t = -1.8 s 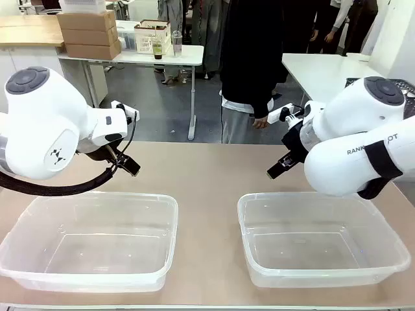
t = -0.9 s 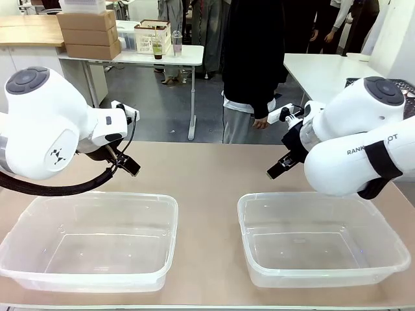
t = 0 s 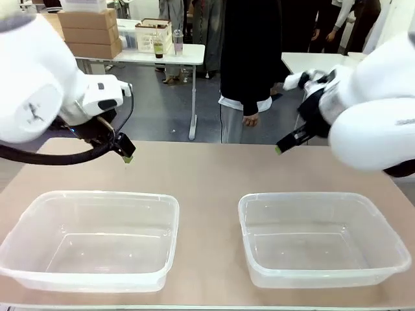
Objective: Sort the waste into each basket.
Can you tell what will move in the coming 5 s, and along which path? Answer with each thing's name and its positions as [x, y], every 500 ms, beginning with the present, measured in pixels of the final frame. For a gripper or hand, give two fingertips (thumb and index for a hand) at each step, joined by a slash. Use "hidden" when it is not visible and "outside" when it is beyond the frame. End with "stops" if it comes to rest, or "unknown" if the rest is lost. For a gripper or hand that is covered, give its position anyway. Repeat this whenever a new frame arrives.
dark gray perforated basket: hidden [384, 100] [384, 104] [373, 126] [363, 149] [357, 162] stops
crushed red can: hidden hidden hidden hidden hidden [353, 167] [353, 167] [348, 150] [357, 151] [365, 155] [364, 163]
hand on the left: [243, 122]/[247, 126] [232, 121]/[228, 124] [202, 128]/[198, 133] [212, 132]/[208, 137] [222, 137]/[218, 141] [270, 146]/[267, 152] [375, 162]/[375, 173] [357, 132]/[352, 141] [356, 137]/[352, 146] [360, 146]/[355, 156] outside
hand on the right: outside outside outside outside outside [367, 122]/[382, 134] [355, 132]/[364, 139] [357, 131]/[366, 144] [357, 134]/[367, 144] [359, 141]/[368, 148] outside
robot's left gripper: [127, 160]/[99, 148] [122, 155]/[91, 143] [132, 140]/[112, 139] [38, 57]/[58, 98] [45, 62]/[62, 102] [49, 82]/[59, 117] [6, 161]/outside outside [15, 204]/outside [11, 193]/outside [17, 198]/outside
robot's right gripper: [303, 135]/[278, 147] [325, 111]/[298, 126] [299, 129]/[285, 125] [387, 84]/[409, 41] [377, 89]/[397, 46] [367, 94]/[381, 53] [209, 154]/[184, 126] [194, 187]/[164, 168] [183, 221]/[141, 207] [195, 234]/[151, 230] [201, 241]/[157, 236]

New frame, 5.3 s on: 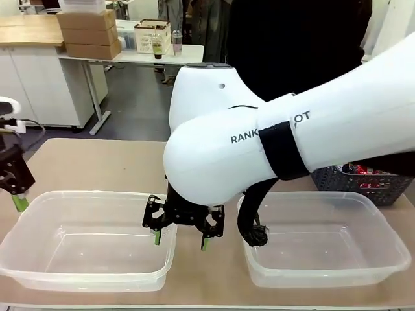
clear plastic tub: [91, 241] [91, 241] [91, 241] [91, 241] [91, 241] [89, 242] [94, 229] [106, 218] [130, 209] [160, 201] [213, 189]
crushed red can: [360, 167] hidden hidden hidden hidden hidden hidden [335, 154] stops
crushed red can: [372, 178] hidden hidden hidden hidden hidden hidden hidden [351, 155] [341, 154] [338, 155]
crushed clear plastic bottle: [341, 165] [345, 165] [350, 165] [354, 166] [358, 168] [370, 169] [370, 169] [369, 171] [366, 170] [359, 164] [350, 164]
hand on the left: outside outside outside outside outside outside outside [360, 148]/[359, 161] [364, 140]/[363, 152] [367, 141]/[372, 152] [348, 148]/[347, 157]
hand on the right: outside outside outside outside outside outside outside [352, 135]/[366, 146] [351, 134]/[364, 145] [347, 131]/[360, 139] outside
robot's left gripper: [19, 210]/outside [31, 214]/outside [41, 216]/outside [42, 223]/[5, 227] [42, 227]/[15, 229] [34, 229]/[30, 230] [31, 226]/[28, 227] [54, 184]/[51, 184] [57, 192]/[54, 193] [96, 187]/[93, 188] [143, 173]/[140, 174]
robot's right gripper: [201, 249]/[159, 242] [197, 245]/[156, 237] [194, 247]/[155, 239] [186, 247]/[156, 240] [175, 248]/[166, 247] [173, 248]/[168, 247] [175, 243]/[173, 243] [212, 223]/[210, 223] [215, 222]/[213, 222] [252, 201]/[250, 201] [289, 196]/[288, 196]

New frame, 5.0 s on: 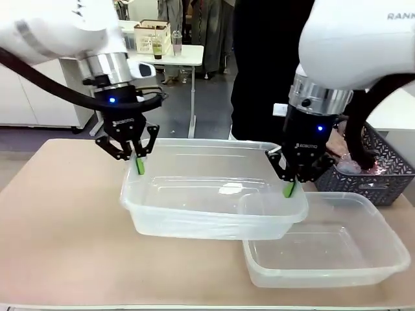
crushed black and white can: hidden hidden hidden hidden hidden [216, 159] [209, 187] [207, 192] [206, 193] [198, 196] [199, 196]
crushed red can: [333, 154] [333, 154] [333, 154] [333, 154] [333, 153] [341, 149] [359, 140] [301, 105] [243, 167] [248, 192] [242, 199]
crushed red can: [338, 155] [338, 155] [338, 155] [338, 155] [338, 155] [339, 154] [339, 151] [338, 151] [339, 152] [312, 129] [255, 129]
hand on the left: [348, 148]/[347, 157] [347, 144]/[345, 154] [347, 141]/[343, 151] [347, 139]/[342, 150] outside [234, 130]/[221, 142] [267, 106]/[265, 117] [281, 95]/[277, 106] [244, 146]/[230, 157] [251, 116]/[235, 126] [257, 119]/[249, 135]
hand on the right: outside outside outside outside outside [369, 139]/[383, 154] [360, 129]/[374, 142] outside [337, 153]/[347, 154] [343, 145]/[353, 146] outside

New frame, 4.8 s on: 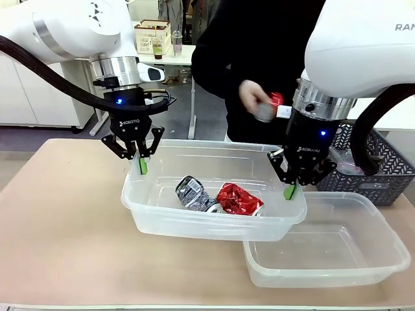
clear plastic tub: [213, 190] [213, 190] [213, 190] [213, 190] [211, 177] [208, 154] [208, 149] [208, 144] stops
crushed black and white can: [198, 196] [200, 195] [196, 197] [194, 199] [193, 184] [189, 159] [191, 155] [192, 151] stops
crushed red can: [240, 201] [245, 197] [246, 205] [247, 212] [243, 199] [236, 176] [235, 170] [234, 164] stops
crushed red can: [269, 107] [233, 161] [227, 173] [222, 183] [220, 171] [216, 151] [215, 146] [214, 142] stops
hand on the left: [270, 100]/[261, 115] [237, 148]/[232, 167] [224, 129]/[219, 144] [206, 108]/[203, 123] [183, 100]/[187, 124] [166, 106]/[180, 132] stops
hand on the right: outside [347, 118]/[354, 121] [351, 111]/[357, 113] [354, 106]/[359, 106] outside [261, 111]/[246, 140] [259, 111]/[243, 139] [257, 110]/[239, 138] [256, 110]/[239, 138] [257, 109]/[239, 137] [261, 108]/[241, 137]
robot's left gripper: [145, 174]/[143, 174] [145, 174]/[143, 174] [145, 174]/[143, 174] [145, 174]/[143, 174] [145, 174]/[143, 174] [148, 140]/[145, 140] [149, 134]/[147, 134] [149, 133]/[148, 133] [149, 133]/[147, 133] [162, 127]/[136, 132] [167, 115]/[135, 120]
robot's right gripper: [290, 198]/[288, 198] [290, 198]/[288, 198] [290, 198]/[288, 198] [290, 198]/[288, 198] [290, 198]/[288, 198] [277, 159]/[275, 159] [267, 150]/[266, 150] [269, 146]/[268, 146] [269, 146]/[268, 146] [282, 143]/[256, 143] [281, 127]/[249, 123]

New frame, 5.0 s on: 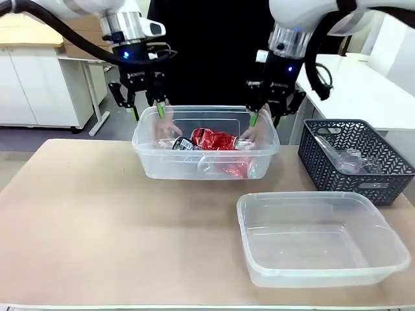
clear plastic tub: [206, 143] [205, 146] [203, 146] [205, 144] [208, 141] [175, 124] [83, 149] [63, 157] stops
crushed black and white can: [191, 151] [191, 154] [189, 155] [190, 153] [194, 148] hidden [76, 152] stops
crushed red can: [235, 163] [234, 166] [231, 166] [233, 163] [235, 163] [173, 140] [75, 162] [56, 169] stops
crushed red can: [215, 141] [214, 144] [211, 144] [212, 142] [218, 139] [192, 121] [99, 155] [79, 165] stops
hand on the left: [164, 104]/[181, 134] [165, 107]/[181, 136] [161, 108]/[179, 137] [161, 107]/[180, 135] [163, 104]/[177, 132] [129, 86]/[136, 108] [74, 113]/[69, 113] outside outside outside outside
hand on the right: [261, 108]/[241, 137] [260, 110]/[240, 139] [256, 110]/[236, 139] [258, 109]/[237, 137] [265, 110]/[247, 139] [222, 109]/[211, 145] [225, 123]/[233, 135] outside outside outside outside
robot's left gripper: [167, 115]/[135, 120] [162, 113]/[128, 119] [162, 116]/[129, 122] [162, 115]/[129, 121] [159, 118]/[119, 122] [194, 143]/[156, 150] [219, 144]/[182, 157] [265, 205]/[225, 215] [264, 205]/[225, 215] [259, 242]/[218, 243] [260, 248]/[220, 249]
robot's right gripper: [281, 127]/[249, 123] [283, 124]/[250, 117] [282, 126]/[249, 119] [282, 126]/[249, 119] [351, 118]/[311, 118] [413, 155]/[373, 160] outside/[377, 169] outside/[388, 218] outside/[389, 218] [400, 212]/[365, 214] [399, 226]/[365, 228]

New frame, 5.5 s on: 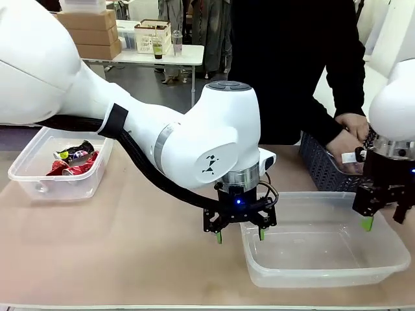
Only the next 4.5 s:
clear plastic tub: [320, 239] [320, 239] [320, 239] [318, 240] [328, 239] [326, 240] [255, 233] [243, 222] [231, 194] [222, 180]
crushed clear plastic bottle: [350, 163] [350, 163] [350, 163] [350, 163] [354, 165] [357, 167] hidden [360, 167] stops
hand on the left: [362, 154]/[358, 170] [353, 149]/[348, 161] [355, 152]/[351, 167] [356, 155]/[353, 172] [357, 154]/[351, 173] [359, 153]/[351, 167] outside outside [348, 160]/[337, 166] [353, 168]/[342, 171]
hand on the right: [350, 133]/[361, 141] [347, 131]/[360, 150] [349, 135]/[359, 152] [335, 123]/[353, 144] [343, 129]/[357, 149] [347, 130]/[360, 146] outside outside [352, 149]/[368, 159] [349, 130]/[365, 147]
robot's left gripper: [261, 239]/[222, 241] [249, 241]/[235, 241] [243, 241]/[241, 241] [243, 241]/[241, 241] [245, 235]/[243, 235] [227, 223]/[225, 223] [165, 229]/[163, 229] [157, 224]/[155, 224] [155, 209]/[153, 210] [143, 177]/[142, 177]
robot's right gripper: [400, 225]/[366, 230] [384, 235]/[367, 237] [378, 235]/[372, 236] [377, 236]/[375, 236] [394, 237]/[392, 238] [407, 248]/[404, 248] [333, 230]/[330, 230] [317, 216]/[314, 216] [307, 198]/[304, 198] [285, 173]/[283, 173]

